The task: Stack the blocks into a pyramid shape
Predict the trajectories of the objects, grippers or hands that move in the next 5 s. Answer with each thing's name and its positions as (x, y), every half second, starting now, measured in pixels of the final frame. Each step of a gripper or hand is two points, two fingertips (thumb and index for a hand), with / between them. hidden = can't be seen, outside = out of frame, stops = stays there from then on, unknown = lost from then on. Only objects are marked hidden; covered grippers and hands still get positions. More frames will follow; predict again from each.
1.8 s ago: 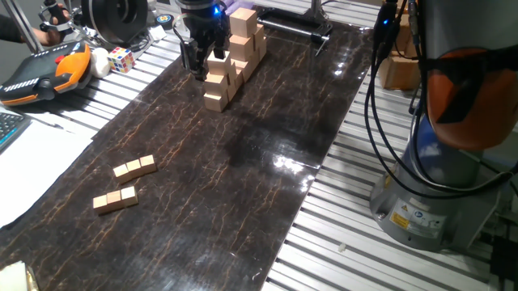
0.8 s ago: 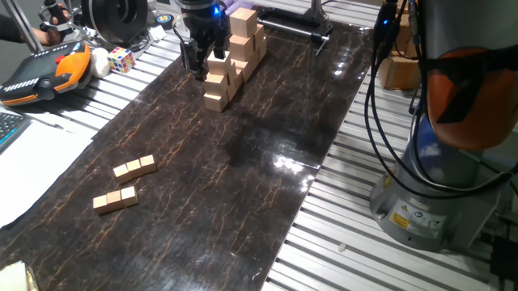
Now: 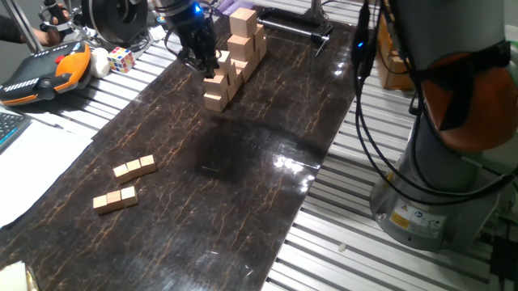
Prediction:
human hand: (55, 20)/(66, 14) (55, 20)/(66, 14) (55, 19)/(66, 12) (49, 11)/(56, 11) outside outside outside outside outside outside outside
gripper: (210, 77)/(216, 66) (213, 72)/(213, 72) (213, 72)/(213, 72) (213, 72)/(213, 72) (213, 72)/(213, 72) (213, 73)/(213, 73) (189, 81)/(189, 81) (164, 95)/(164, 95) (153, 118)/(153, 118) (142, 135)/(142, 135) (138, 145)/(147, 137)

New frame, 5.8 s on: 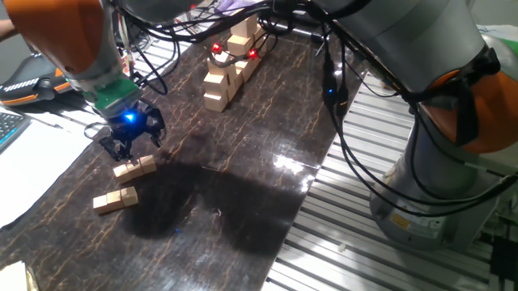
small wooden cube: (148, 164) (148, 164) (148, 164) (148, 164) (148, 164) (148, 164) (149, 163) (159, 156) (176, 143) (186, 133) (194, 127)
gripper: (134, 159)/(156, 144) (133, 160)/(157, 143) (133, 160)/(157, 144) (134, 168)/(159, 152) (134, 171)/(159, 156) (135, 170)/(159, 154) (140, 167)/(158, 156) (148, 163)/(158, 156) (168, 151)/(177, 143) (182, 137)/(189, 128) (190, 130)/(194, 121)

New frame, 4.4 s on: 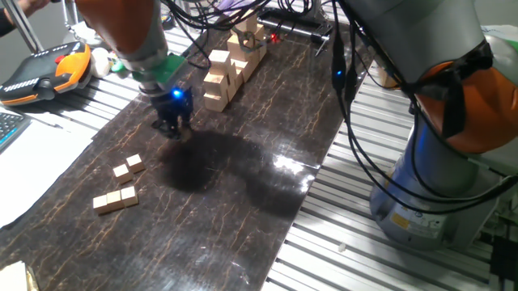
small wooden cube: (185, 134) (193, 127) (200, 126) stops
gripper: (180, 138)/(187, 129) (189, 131)/(193, 122) (199, 131)/(202, 122) (200, 132)/(204, 123) (201, 133)/(205, 124) (200, 134)/(206, 122) (194, 131)/(202, 119) (176, 131)/(187, 119) (156, 143)/(171, 130) (140, 163)/(158, 151) (127, 181)/(146, 169)

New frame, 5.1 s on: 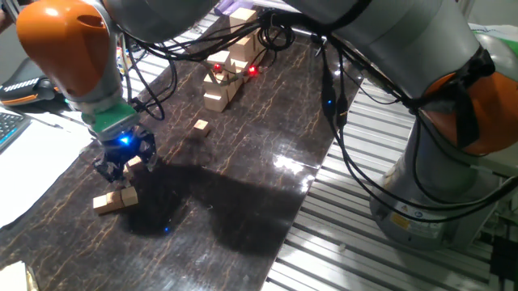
small wooden cube: (135, 163) (135, 163) (135, 163) (141, 159) (150, 152) (159, 145) (171, 139) (185, 137) (188, 135) (191, 134) (194, 135)
gripper: (126, 181)/(145, 169) (126, 175)/(145, 162) (126, 171)/(145, 159) (128, 169)/(145, 157) (134, 165)/(143, 157) (151, 152)/(161, 145) (167, 142)/(178, 137) (179, 140)/(190, 136) (183, 138)/(194, 136) (186, 136)/(198, 135) (187, 136)/(199, 137)

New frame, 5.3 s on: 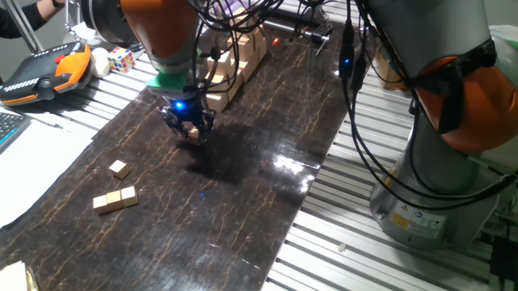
gripper: (186, 136)/(200, 138) (187, 136)/(199, 139) (185, 135)/(200, 138) (175, 131)/(197, 135) (147, 129)/(175, 132) (128, 141)/(158, 141) (121, 151)/(151, 147) (121, 154)/(151, 147) (112, 159)/(143, 148) (101, 166)/(132, 150) (103, 169)/(128, 154)

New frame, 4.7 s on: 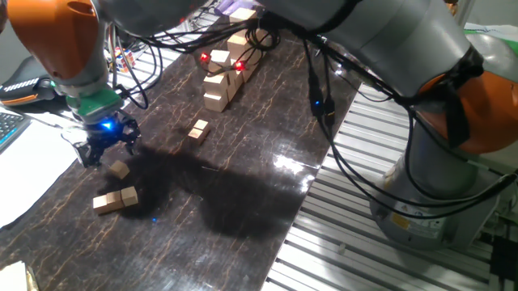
small wooden cube: (120, 170) (120, 170) (120, 170) (126, 166) (135, 160) (151, 151) (164, 144) (172, 143) (177, 143) stops
gripper: (100, 168)/(130, 151) (105, 171)/(126, 156) (110, 175)/(125, 160) (118, 170)/(125, 161) (130, 163)/(138, 155) (145, 151)/(154, 144) (158, 146)/(168, 140) (165, 145)/(176, 140) (173, 144)/(184, 140) stops

